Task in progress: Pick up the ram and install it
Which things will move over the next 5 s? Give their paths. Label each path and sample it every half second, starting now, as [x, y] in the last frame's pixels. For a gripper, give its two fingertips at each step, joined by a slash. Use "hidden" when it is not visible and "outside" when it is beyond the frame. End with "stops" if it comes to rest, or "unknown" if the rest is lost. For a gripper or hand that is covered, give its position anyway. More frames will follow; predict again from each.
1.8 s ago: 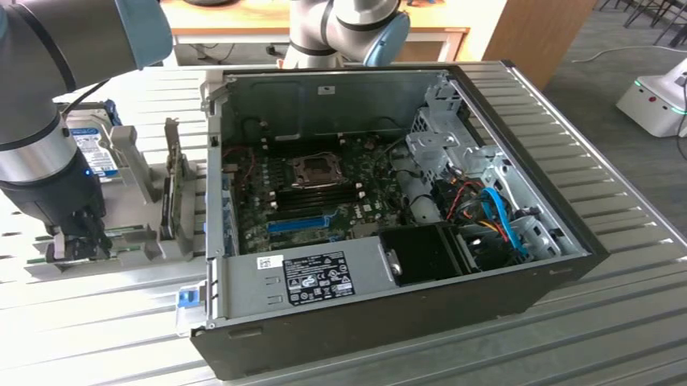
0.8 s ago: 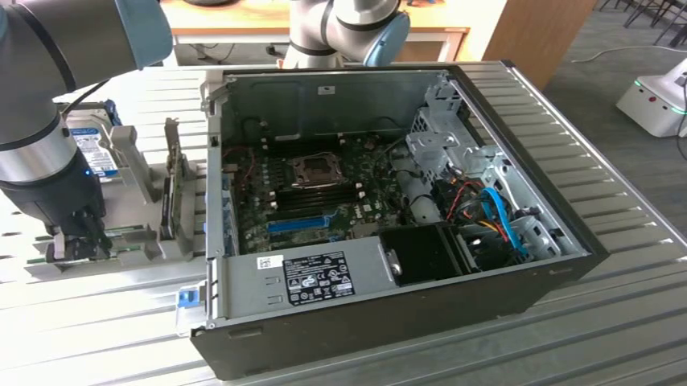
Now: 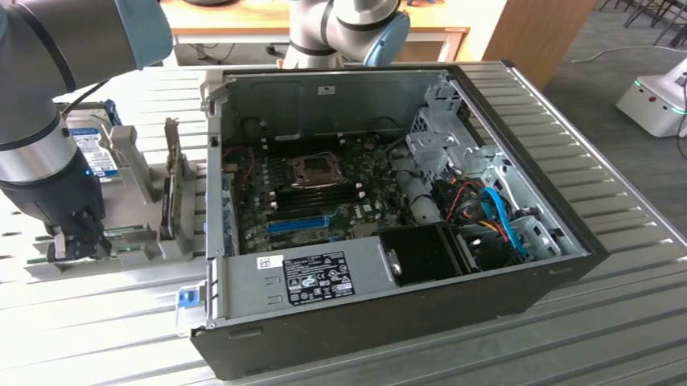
green RAM stick: [85, 257] [85, 257] [85, 257] [85, 257] [84, 256] [83, 254] [81, 251] [78, 246] [74, 242] [69, 238] [65, 233]
black robot gripper: [98, 257]/[100, 254] [98, 257]/[100, 254] [98, 257]/[100, 254] [98, 257]/[100, 254] [97, 256]/[99, 253] [96, 254]/[98, 251] [94, 251]/[96, 248] [91, 246]/[93, 243] [88, 242]/[90, 239] [84, 238]/[86, 235] [80, 233]/[82, 229]

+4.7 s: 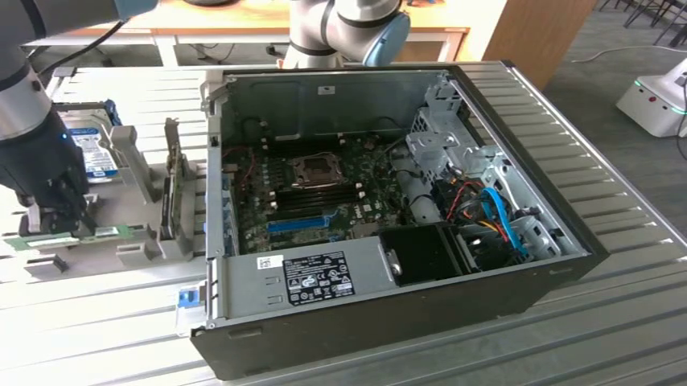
green RAM stick: [68, 236] [63, 231] [58, 226] [54, 221] [47, 212] [40, 203] [33, 193] [27, 185] [24, 180] [19, 175] [15, 169]
black robot gripper: [83, 236]/[85, 233] [78, 231]/[80, 227] [74, 225]/[76, 222] [70, 220]/[72, 217] [63, 211]/[65, 208] [56, 201]/[58, 198] [48, 191]/[51, 188] [42, 183]/[45, 180] [38, 178]/[41, 175] [33, 172]/[36, 169] [29, 166]/[32, 163]

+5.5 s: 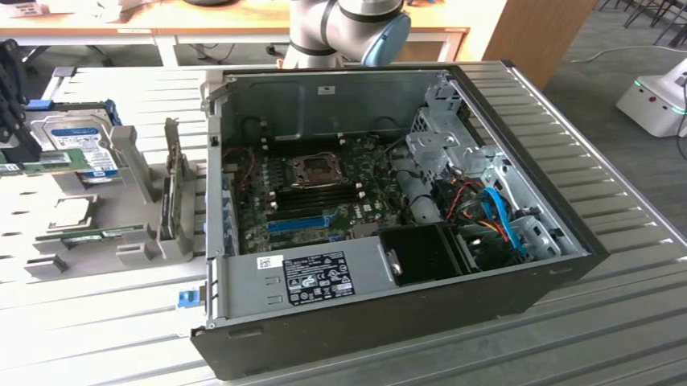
green RAM stick: [12, 164] [9, 161] [7, 159] [8, 159] [9, 159] [15, 158] [23, 157] [33, 157] [44, 156] [55, 155] [65, 155]
black robot gripper: [25, 161]/[28, 158] [22, 158]/[26, 155] [20, 155]/[24, 152] [21, 155]/[24, 152] [21, 155]/[25, 152] [29, 155]/[32, 152] [38, 154]/[41, 151] [50, 153]/[53, 150] [62, 152]/[64, 149] [74, 151]/[76, 148] [86, 150]/[88, 147]

